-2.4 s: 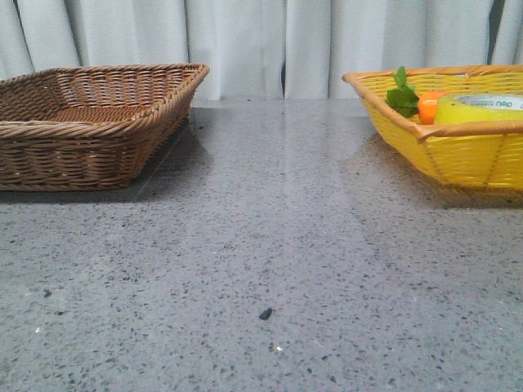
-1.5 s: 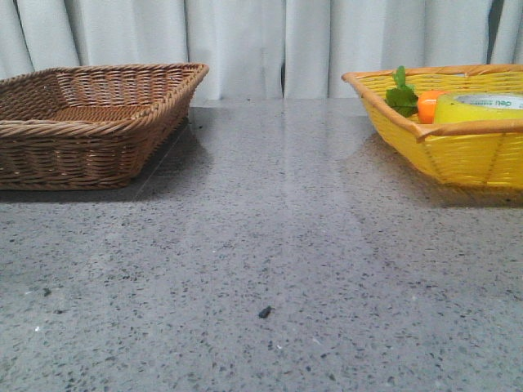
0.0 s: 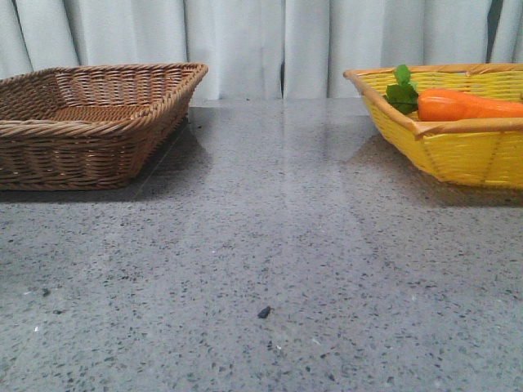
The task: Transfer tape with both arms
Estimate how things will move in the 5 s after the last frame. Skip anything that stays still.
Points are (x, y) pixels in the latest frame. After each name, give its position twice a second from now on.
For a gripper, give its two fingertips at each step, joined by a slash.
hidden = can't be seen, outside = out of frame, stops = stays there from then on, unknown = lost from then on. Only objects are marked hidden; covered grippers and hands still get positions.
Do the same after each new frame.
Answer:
yellow tape roll: hidden (277, 137) (281, 142) (281, 142) (281, 142) (281, 142) (284, 118) (251, 20) (68, 29) (74, 118) (74, 118)
left gripper: outside outside outside (282, 49)/(330, 29) (284, 77)/(334, 59) (286, 123)/(340, 108) (301, 122)/(358, 110) (279, 12)/(300, 6) (93, 20)/(112, 19) outside outside

